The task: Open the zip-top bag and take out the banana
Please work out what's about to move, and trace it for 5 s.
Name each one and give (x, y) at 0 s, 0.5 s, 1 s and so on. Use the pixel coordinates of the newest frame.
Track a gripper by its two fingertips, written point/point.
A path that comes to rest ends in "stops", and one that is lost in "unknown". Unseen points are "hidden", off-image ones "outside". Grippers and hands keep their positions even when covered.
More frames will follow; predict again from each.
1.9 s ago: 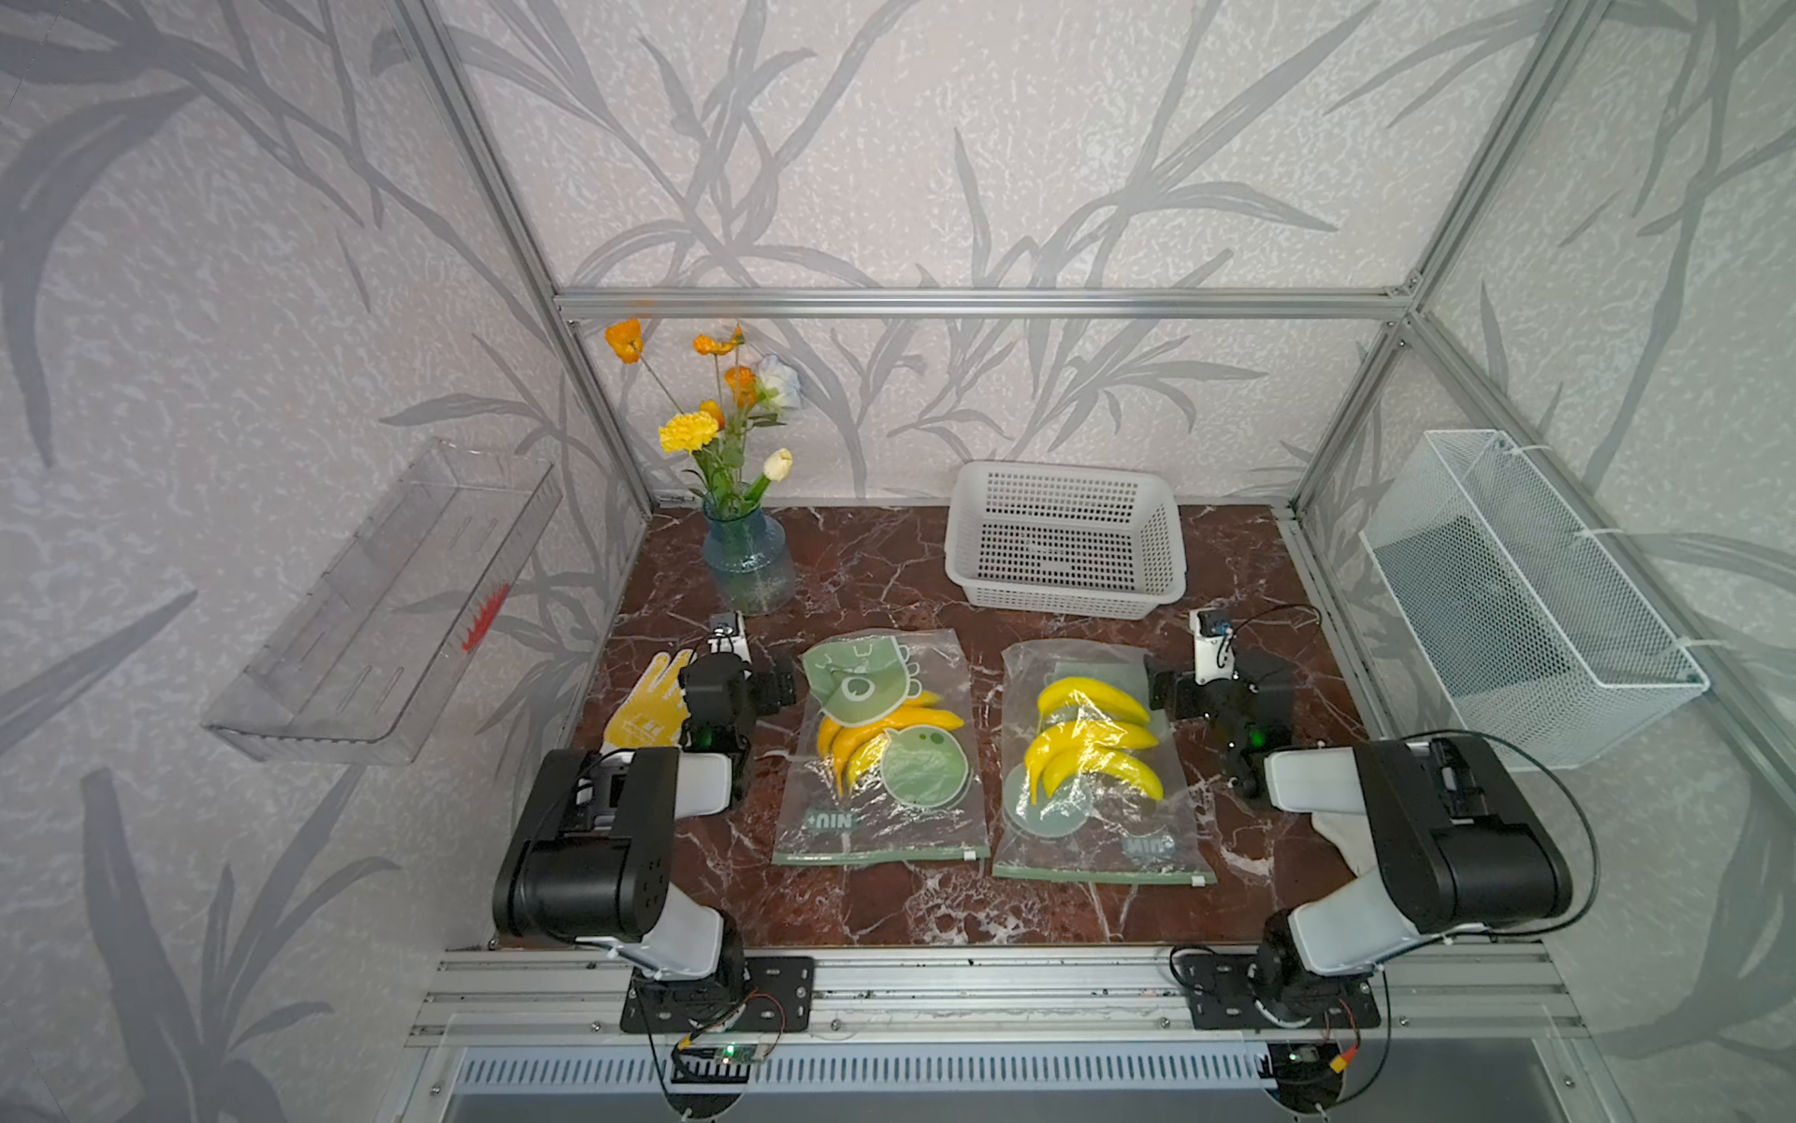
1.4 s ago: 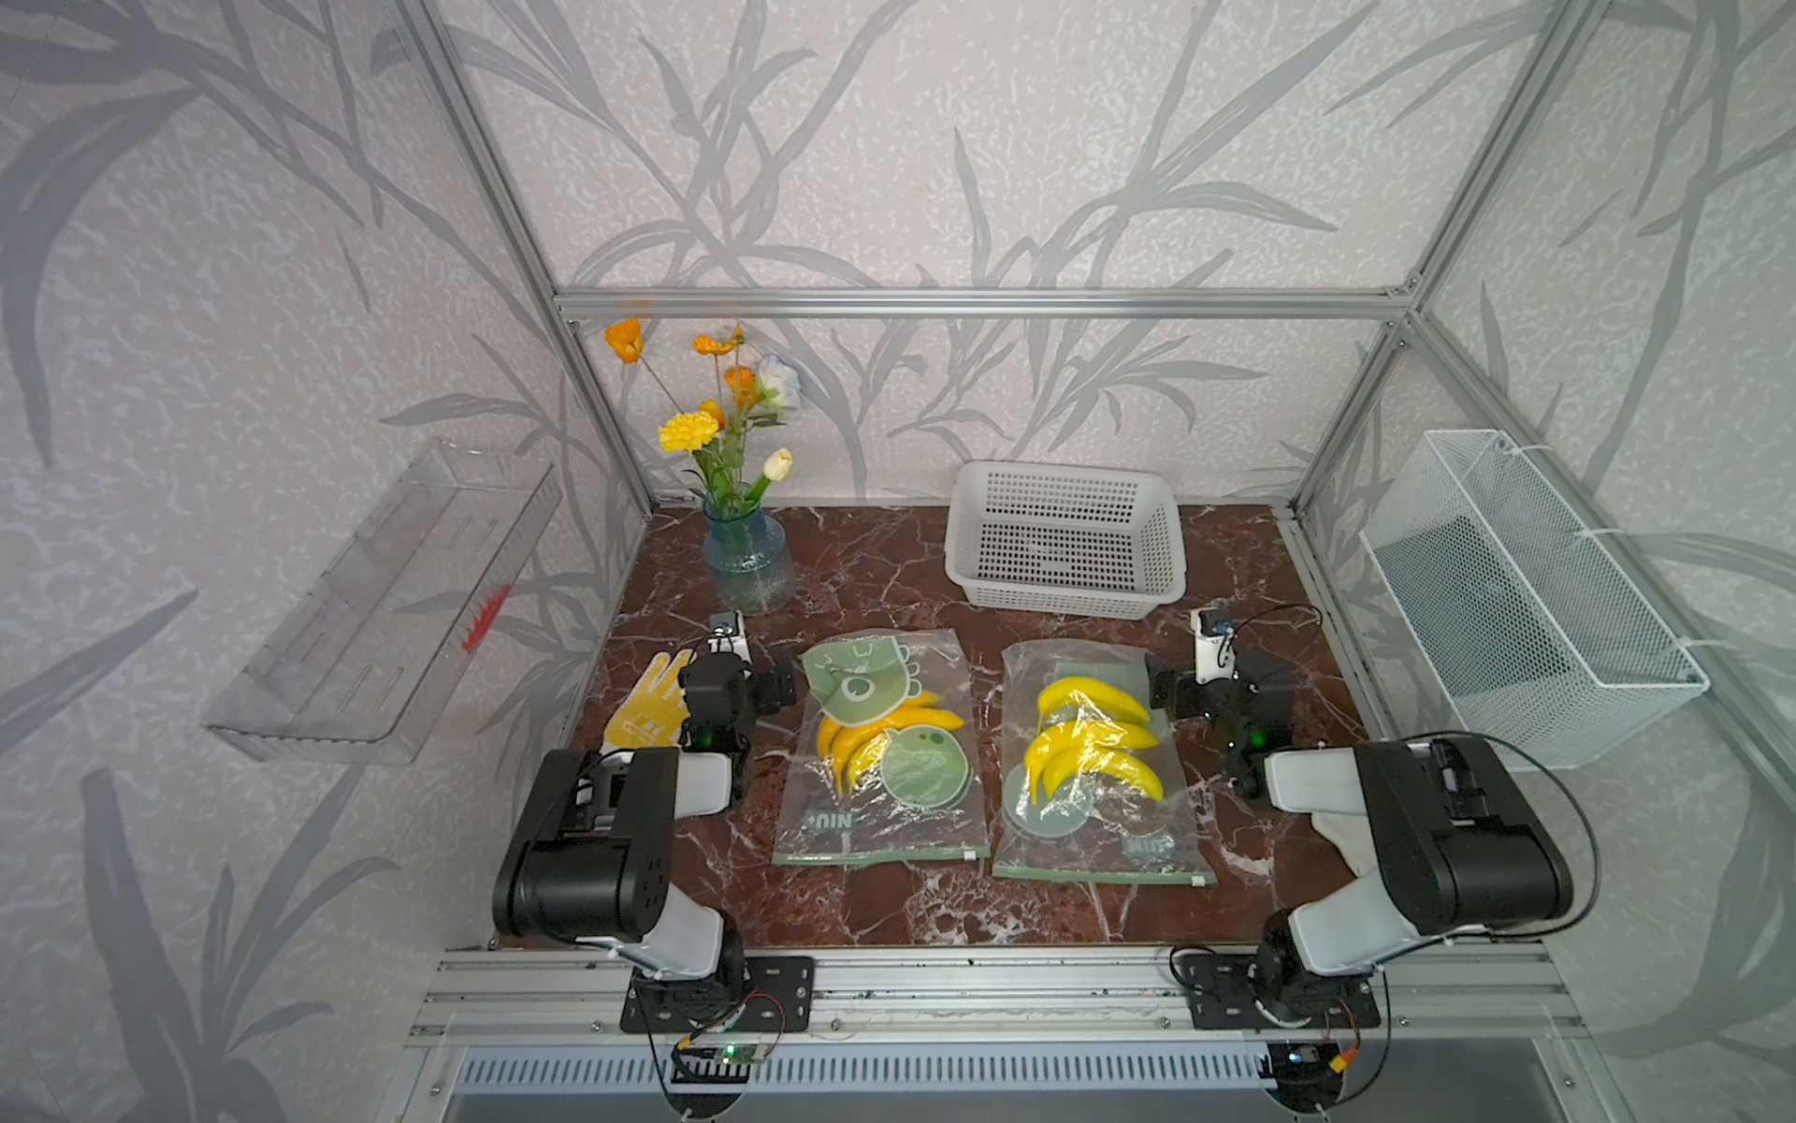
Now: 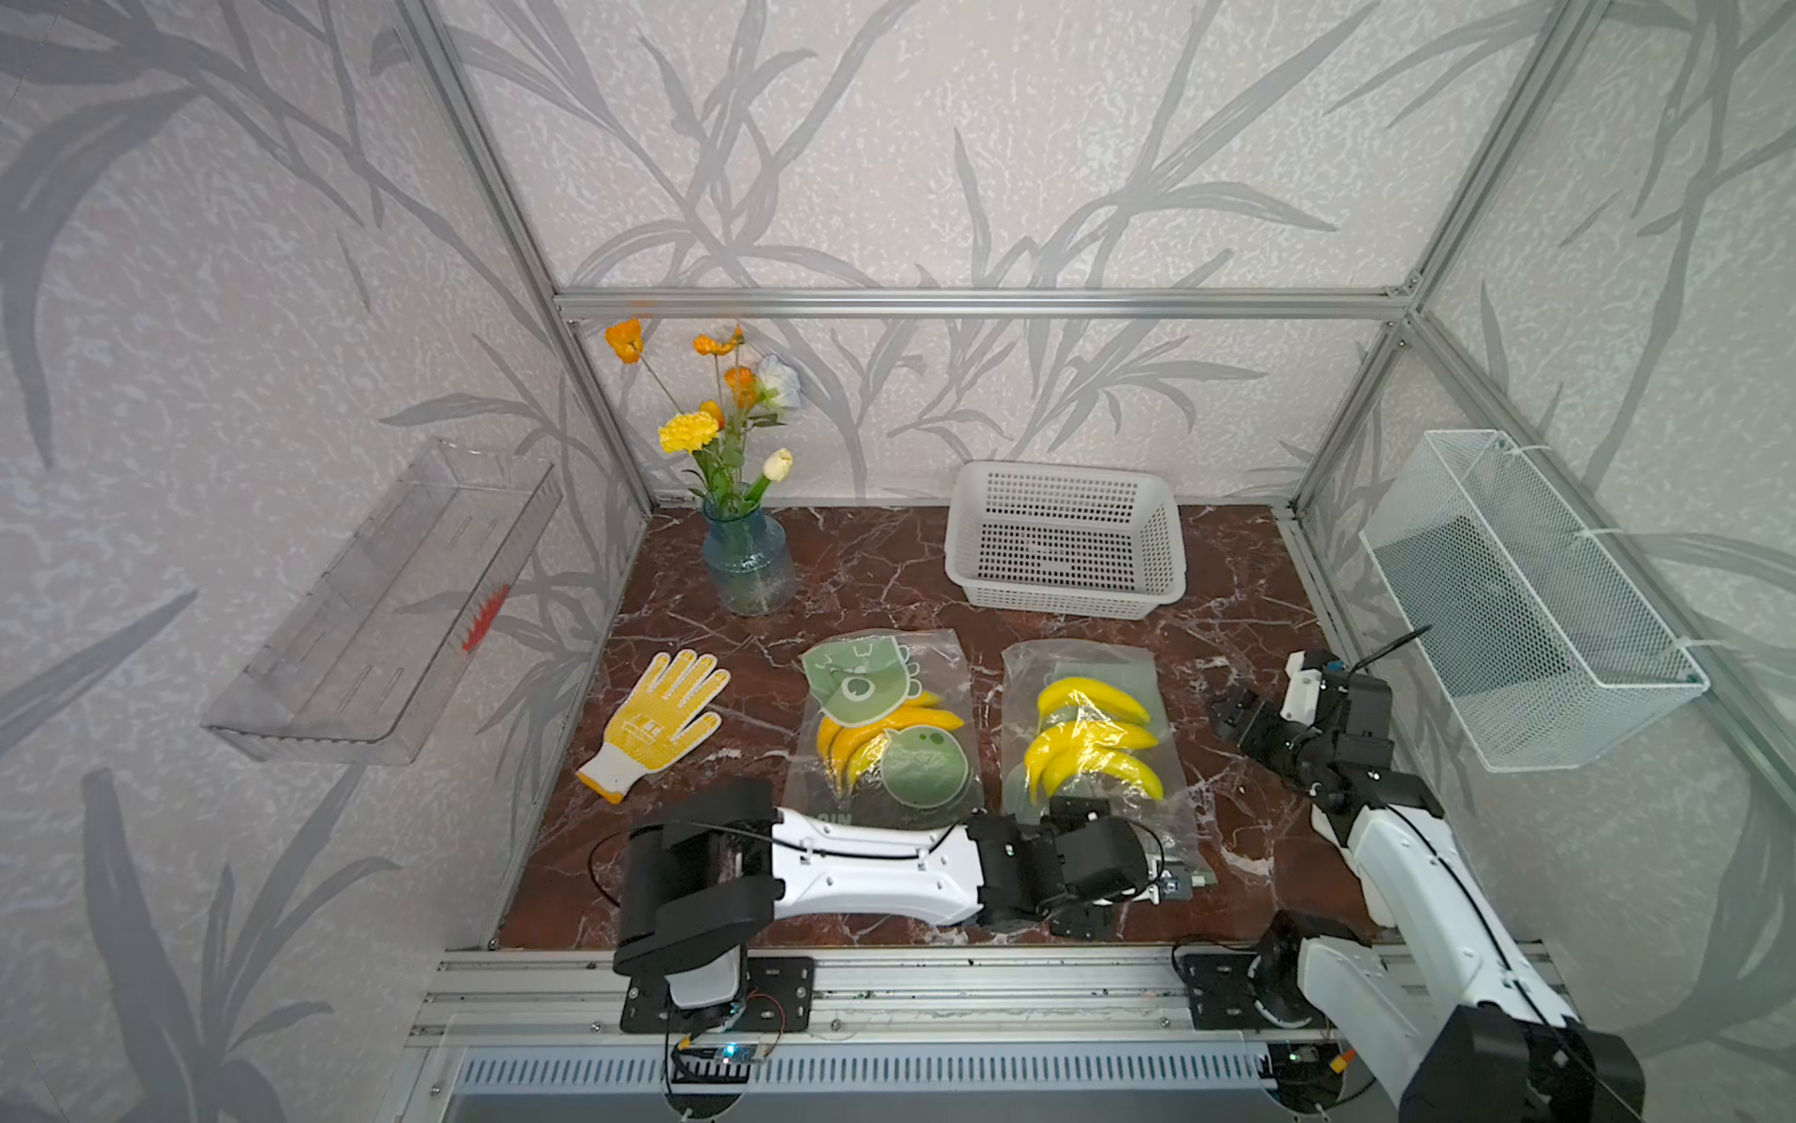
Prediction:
clear zip-top bag with yellow bananas: (1094, 764) (1094, 764) (1094, 764) (1094, 764) (1093, 754) (1090, 736) (1087, 718) (1079, 704) stops
yellow banana: (1100, 769) (1100, 769) (1100, 769) (1100, 769) (1098, 759) (1097, 745) (1097, 733) (1093, 726) (1087, 715) stops
robot's left gripper: (1101, 812)/(1105, 896) (1133, 859)/(1127, 927) (1128, 857)/(1127, 902) (1114, 854)/(1114, 886) (1106, 856)/(1106, 865) (1103, 837)/(1104, 840) (1104, 790)/(1105, 792) (1088, 765)/(1090, 767) (1085, 738)/(1087, 739) (1085, 716)/(1086, 717) (1089, 713)/(1090, 714)
robot's right gripper: (1209, 703)/(1259, 733) (1207, 712)/(1249, 744) (1202, 712)/(1243, 743) (1201, 711)/(1243, 743) (1200, 714)/(1241, 746) (1193, 716)/(1233, 744) (1197, 701)/(1222, 704) (1183, 694)/(1206, 692) (1171, 686)/(1190, 679) (1167, 678)/(1181, 670) (1165, 676)/(1176, 669)

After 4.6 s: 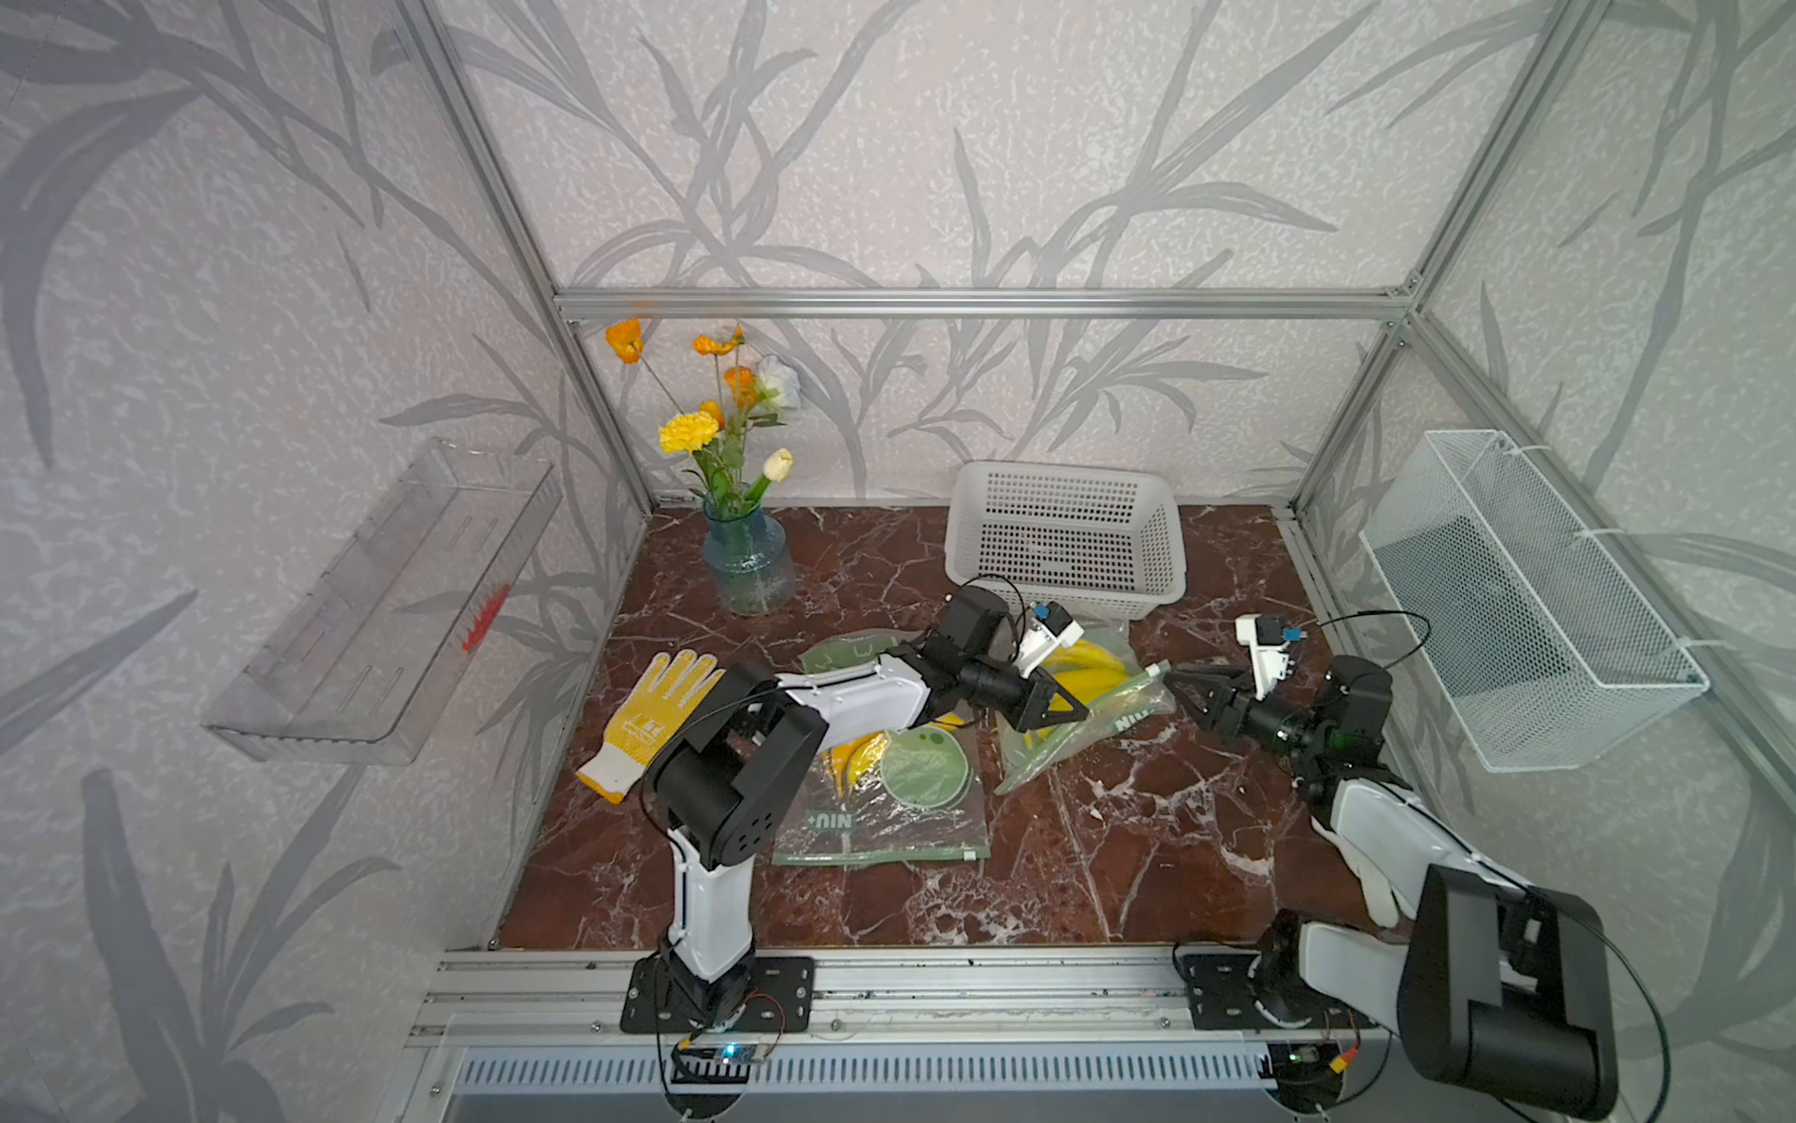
robot's left gripper: (1086, 714)/(1087, 716) (1089, 712)/(1090, 713) (1088, 710)/(1089, 711) (1085, 705)/(1092, 711) (1132, 639)/(1145, 654) (1137, 672)/(1149, 686) stops

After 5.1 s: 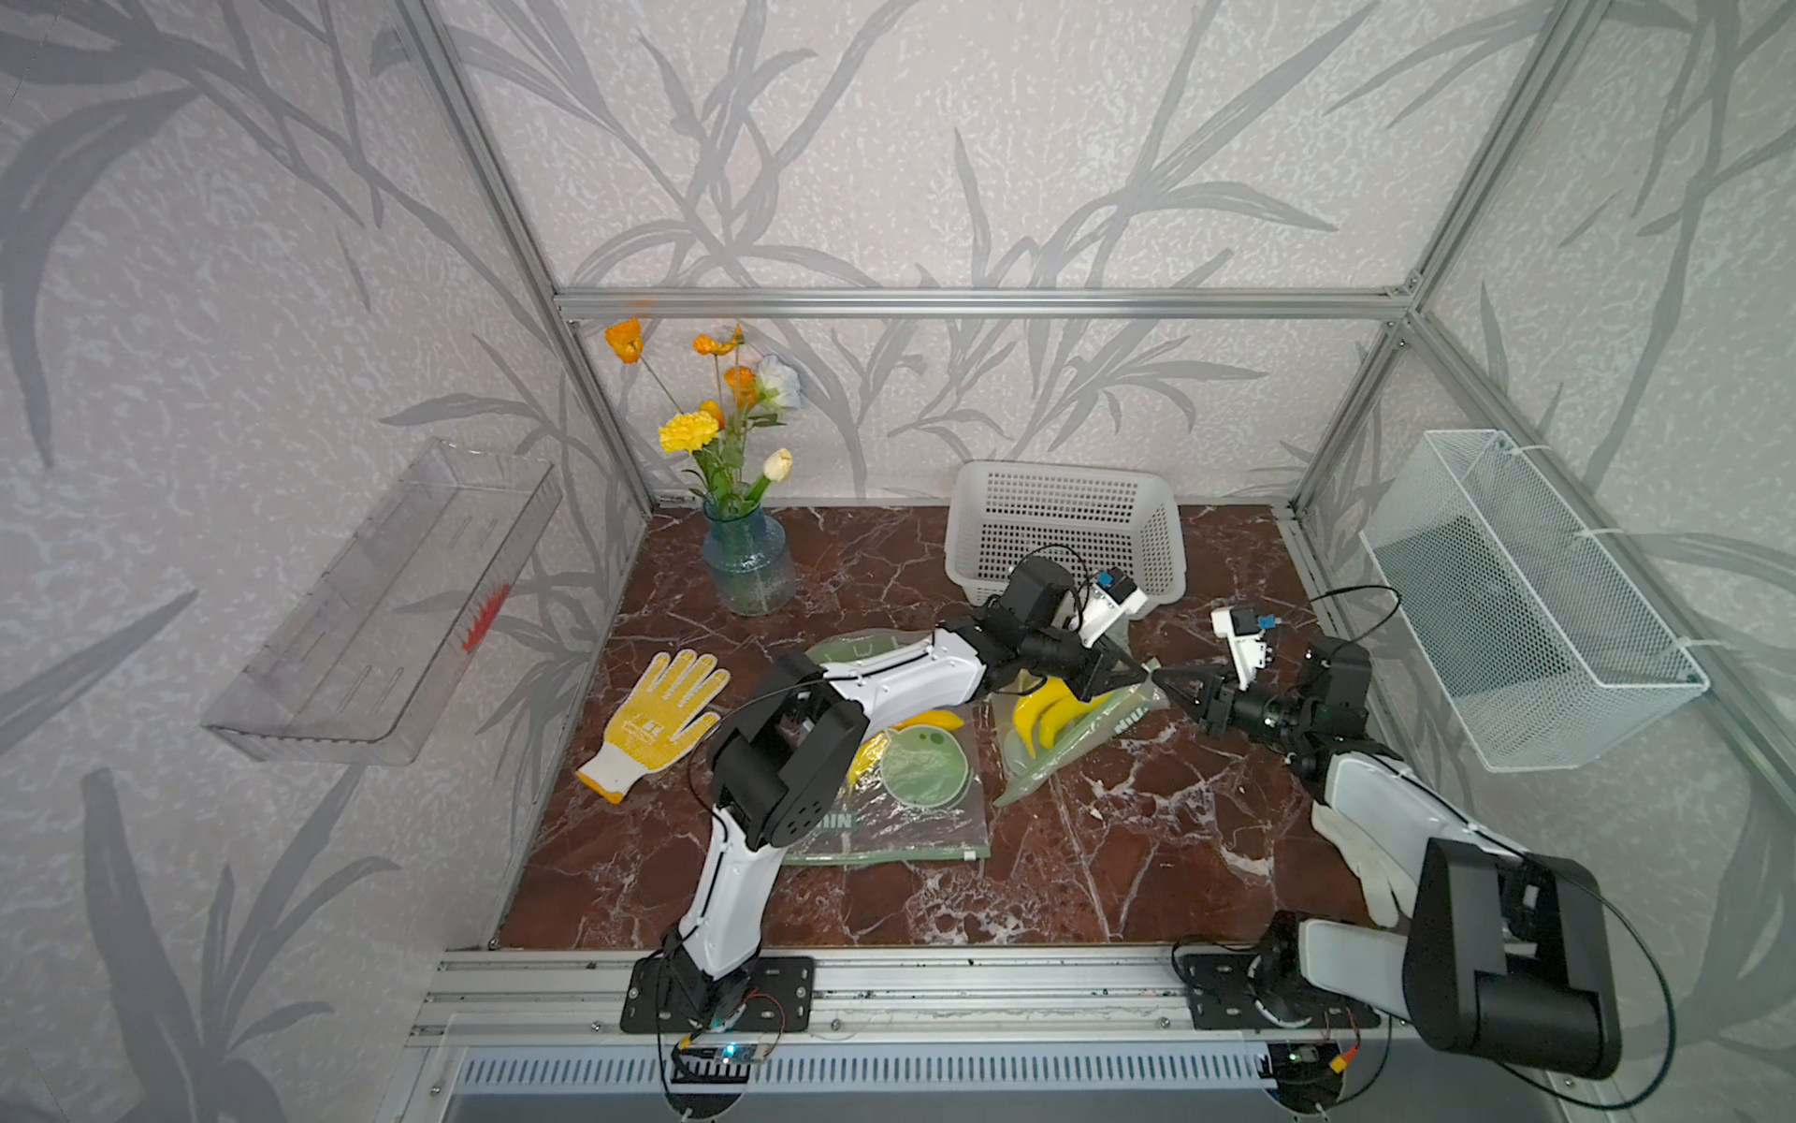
robot's left gripper: (1144, 674)/(1147, 678) (1144, 675)/(1147, 678) (1134, 687)/(1137, 690) (1126, 700)/(1128, 702) (1107, 717)/(1109, 719) (1080, 745)/(1082, 748) (1053, 777)/(1055, 779) (1036, 796)/(1039, 798) (1028, 806)/(1030, 809) (1021, 814)/(1024, 817) (1008, 799)/(1027, 816)

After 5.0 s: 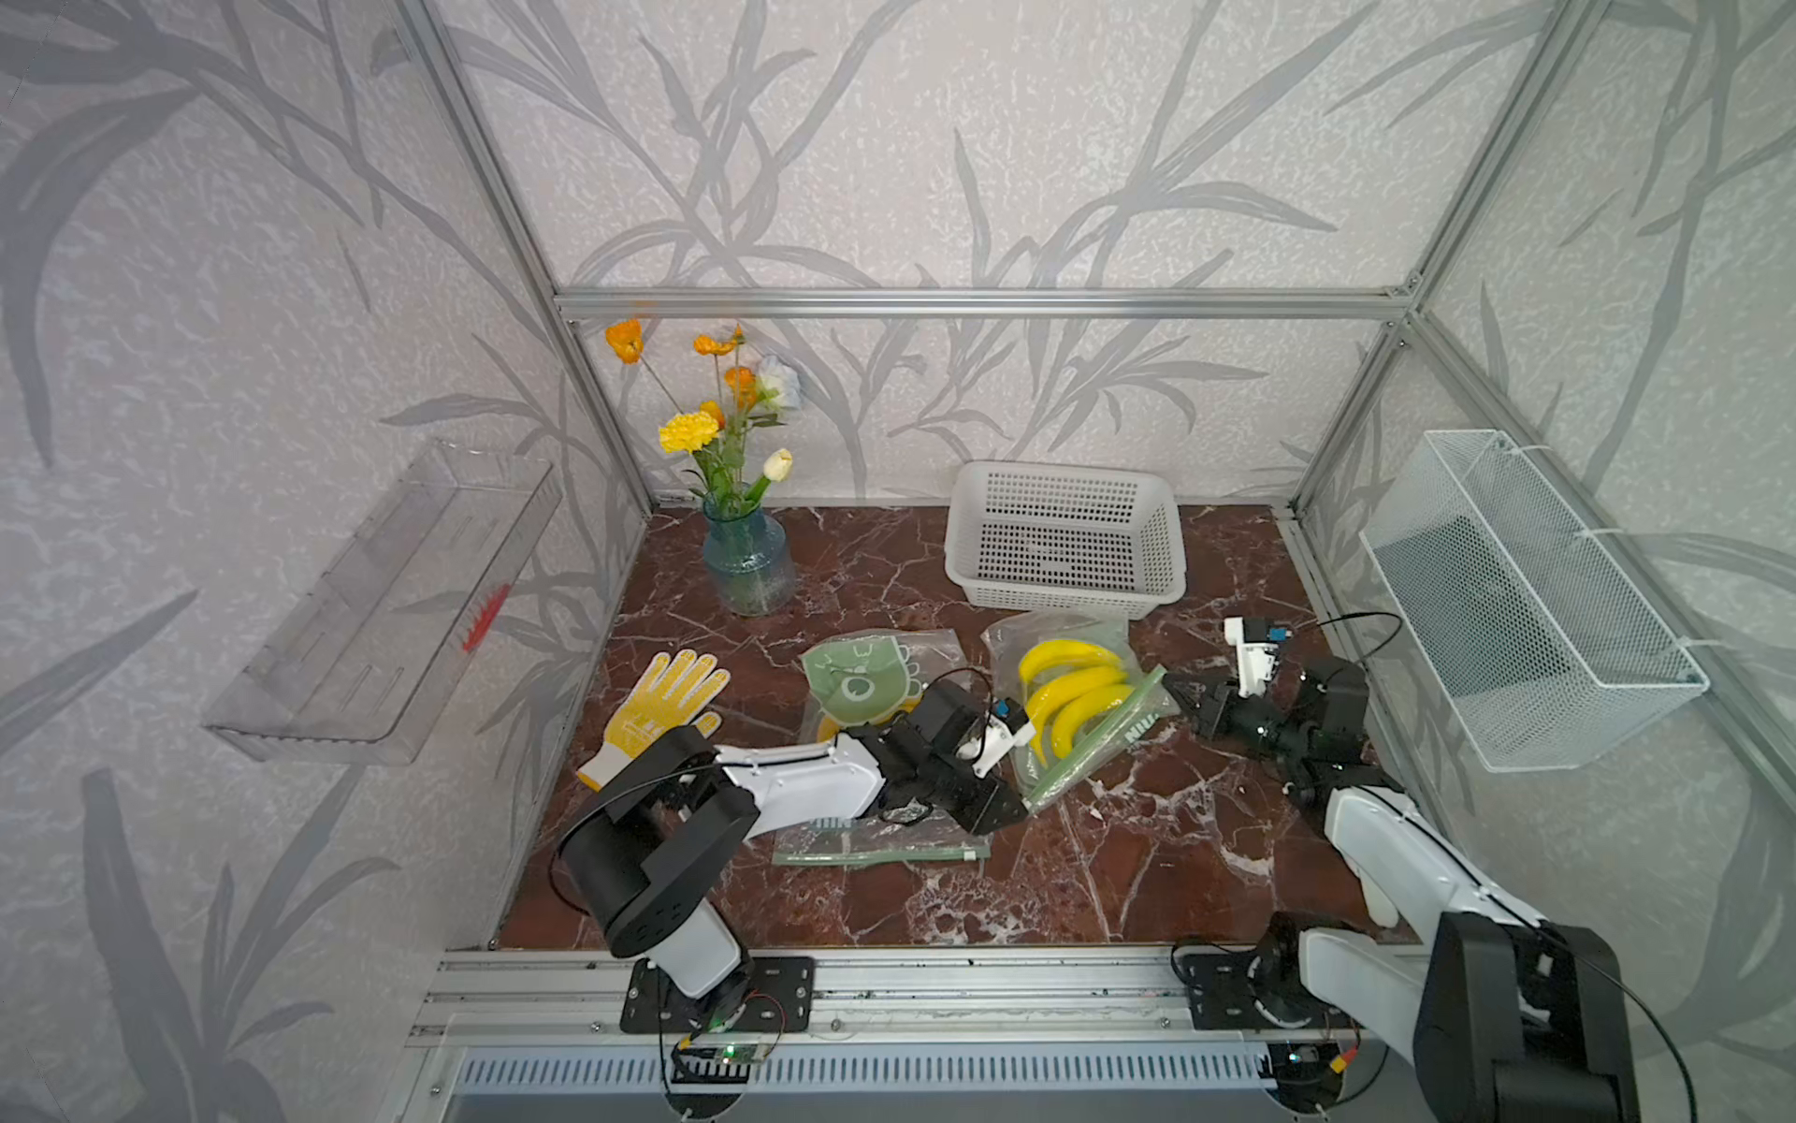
robot's left gripper: (1011, 804)/(1026, 817) (1039, 711)/(1066, 734) (1040, 739)/(1061, 758) (1042, 740)/(1063, 759) (1040, 750)/(1061, 766) (1038, 744)/(1059, 762) (1036, 747)/(1056, 763) (1049, 769)/(1066, 785) (1046, 783)/(1060, 796) (1046, 802)/(1047, 804) (1034, 791)/(1036, 793)

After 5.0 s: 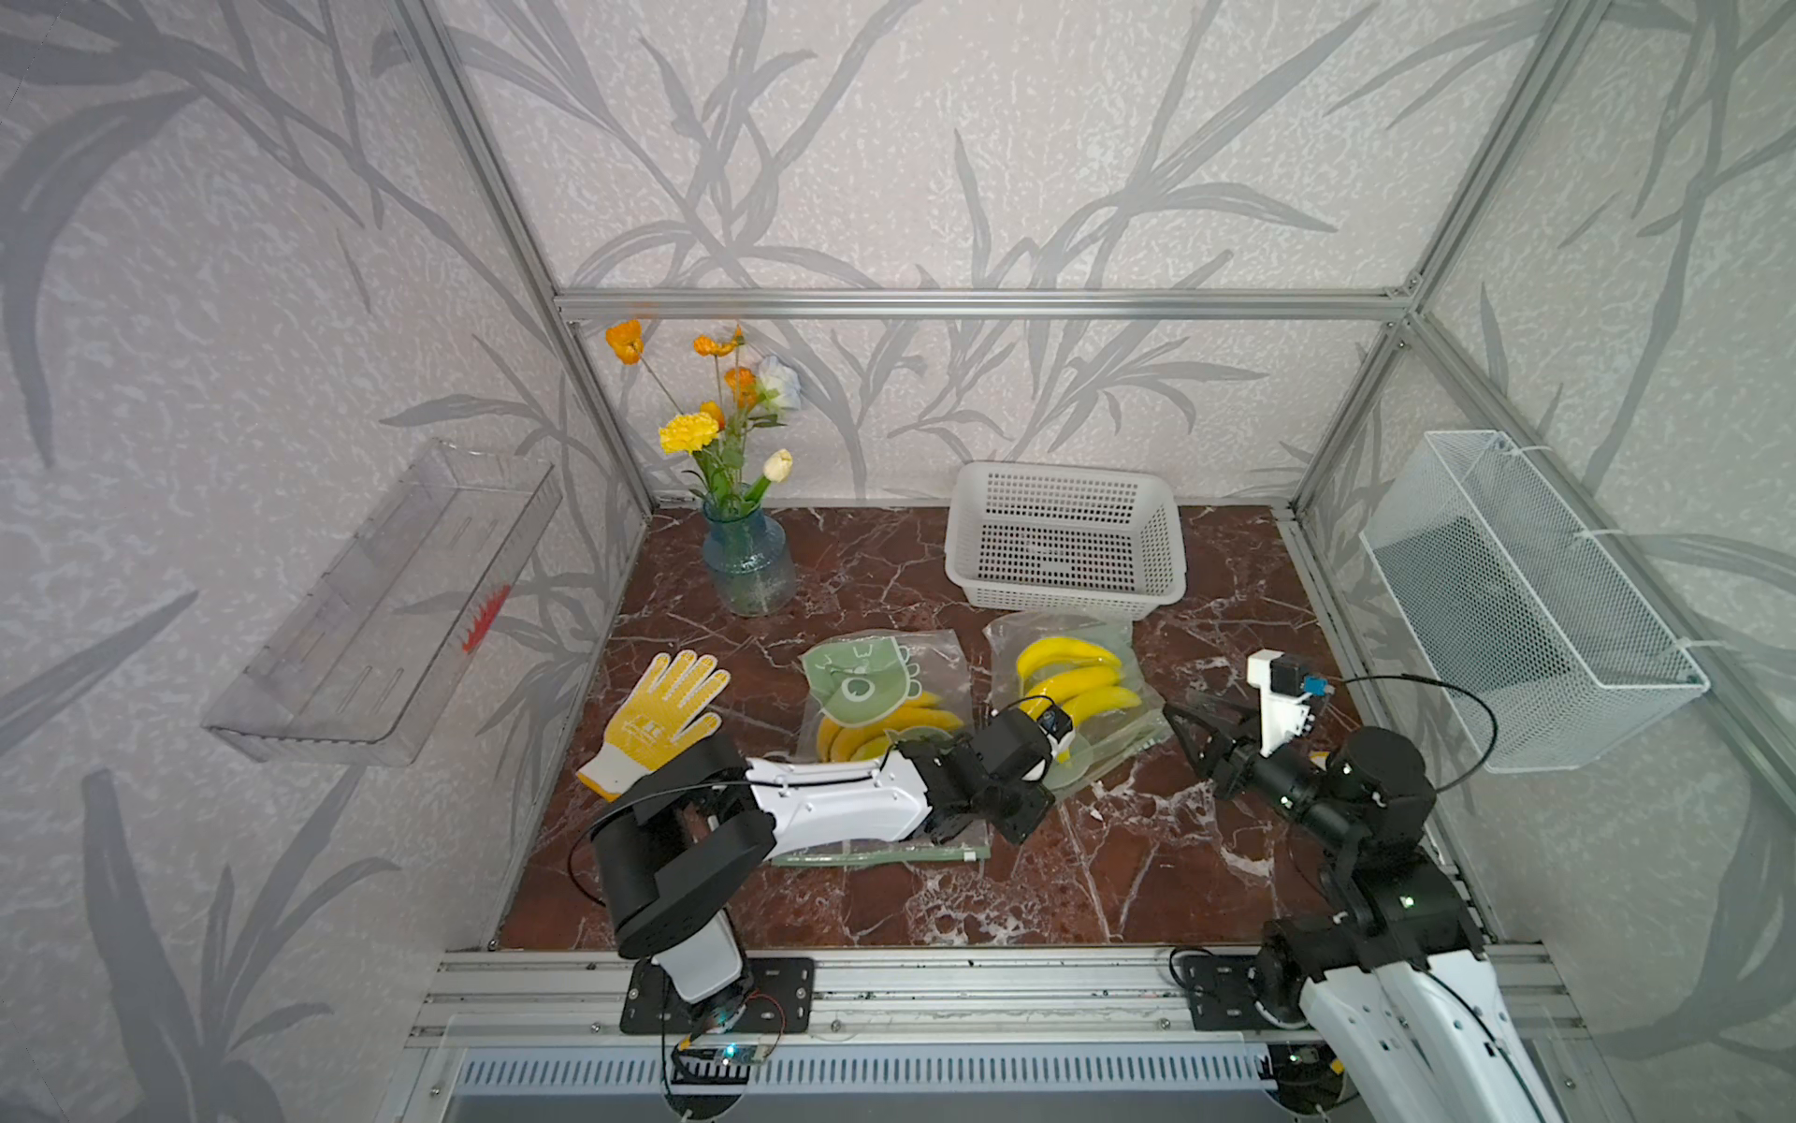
yellow banana: (1089, 710) (1087, 710) (1084, 710) (1079, 710) (1078, 710) (1078, 710) (1078, 710) (1077, 716) (1076, 725) (1076, 735) (1079, 750)
robot's left gripper: (1034, 791)/(1036, 793) (1038, 779)/(1039, 781) (1034, 770)/(1035, 771) (1016, 771)/(1018, 773) (1027, 766)/(1029, 768) (1028, 771)/(1030, 773) (1032, 769)/(1034, 770) (1027, 765)/(1030, 767) (1022, 761)/(1024, 762) stops
robot's right gripper: (1164, 706)/(1186, 695) (1071, 769)/(1091, 756) (1065, 769)/(1082, 760) (1055, 791)/(1072, 784) (1037, 766)/(1064, 759) (1032, 749)/(1058, 744) (1037, 740)/(1056, 737) (1041, 740)/(1044, 740) (1054, 767)/(1057, 767) (1057, 786)/(1059, 786) (1060, 794)/(1061, 794)

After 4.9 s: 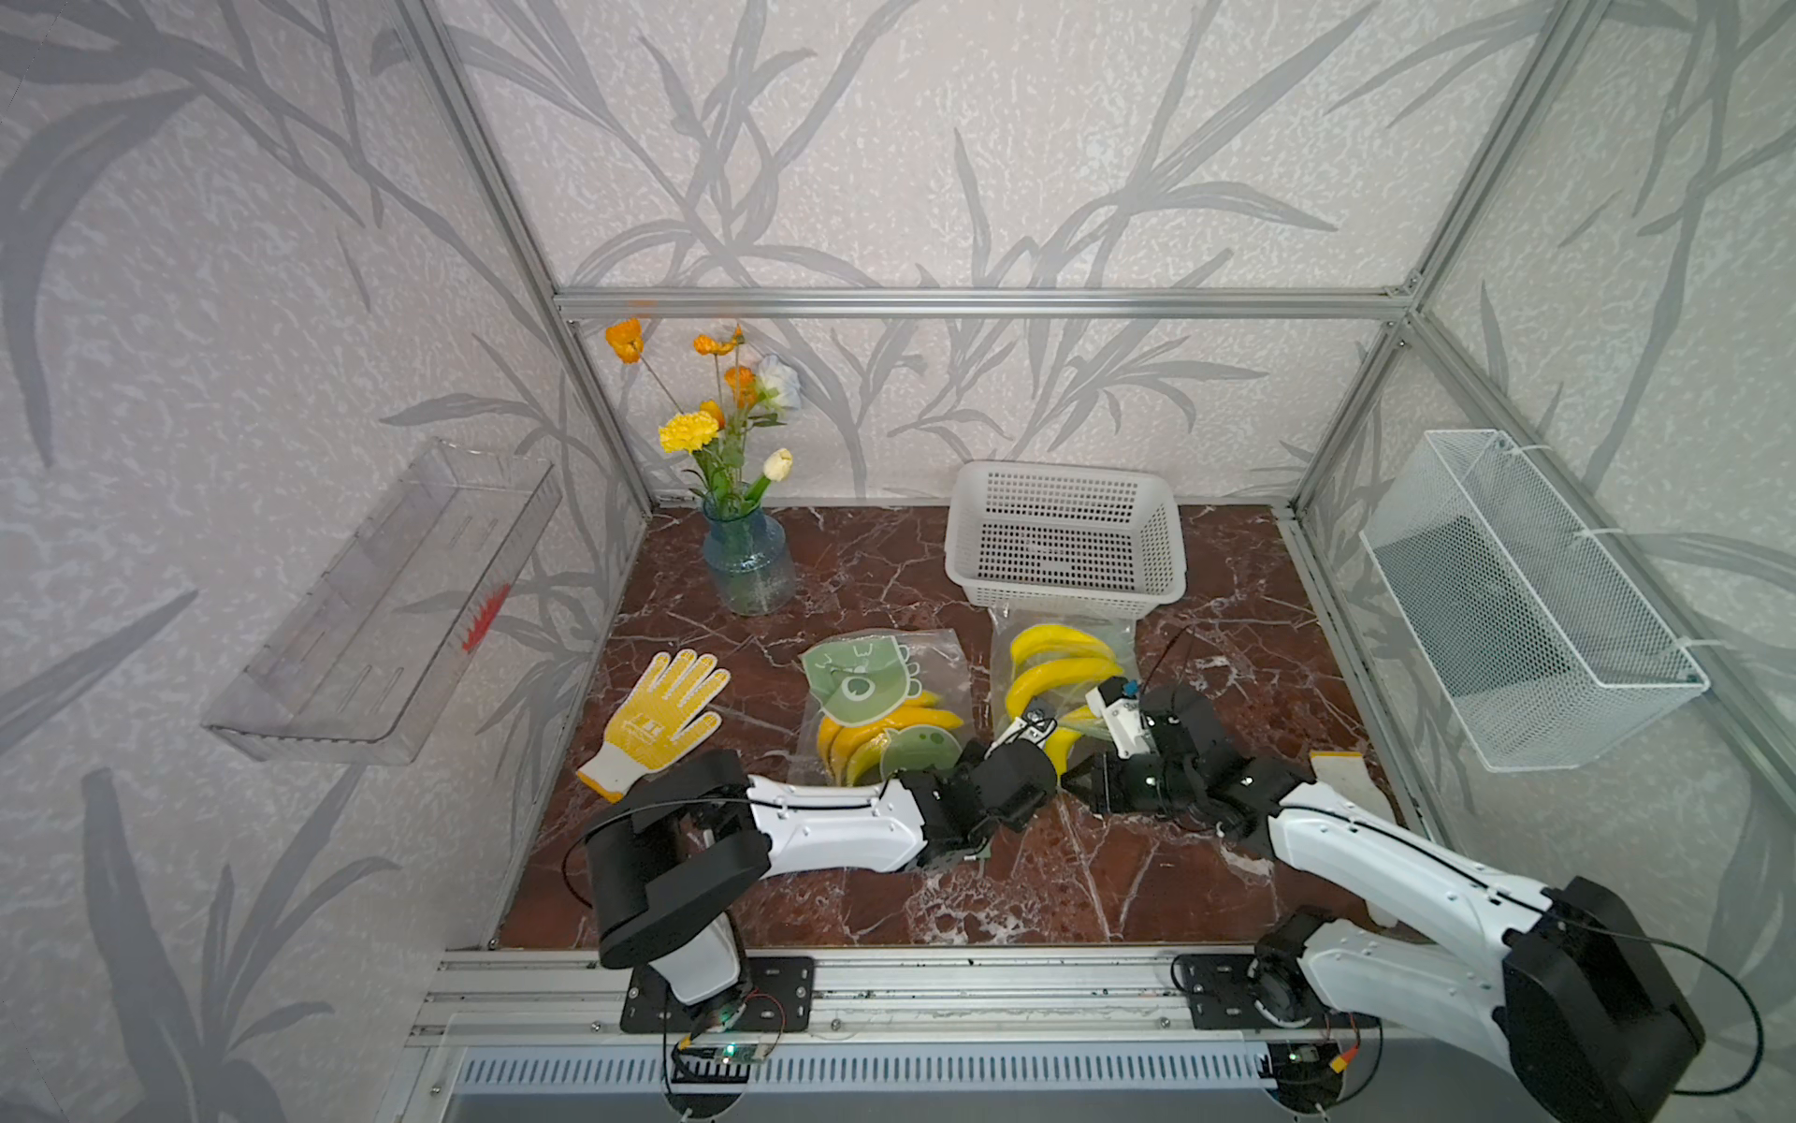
yellow banana: (1080, 741) (1075, 775) (1086, 778) (1102, 676) (1075, 550) (1078, 536) (1092, 547) (1099, 560) stops
robot's right gripper: (1062, 783)/(1064, 783) (1068, 831)/(1070, 830) (1086, 841)/(1087, 840) (1089, 741)/(1091, 741) (1062, 551)/(1064, 551) (1073, 576)/(1075, 576) (1083, 568)/(1109, 572) (1092, 674)/(1123, 661) (1099, 764)/(1130, 756) (1077, 754)/(1108, 748) (1053, 763)/(1080, 760)

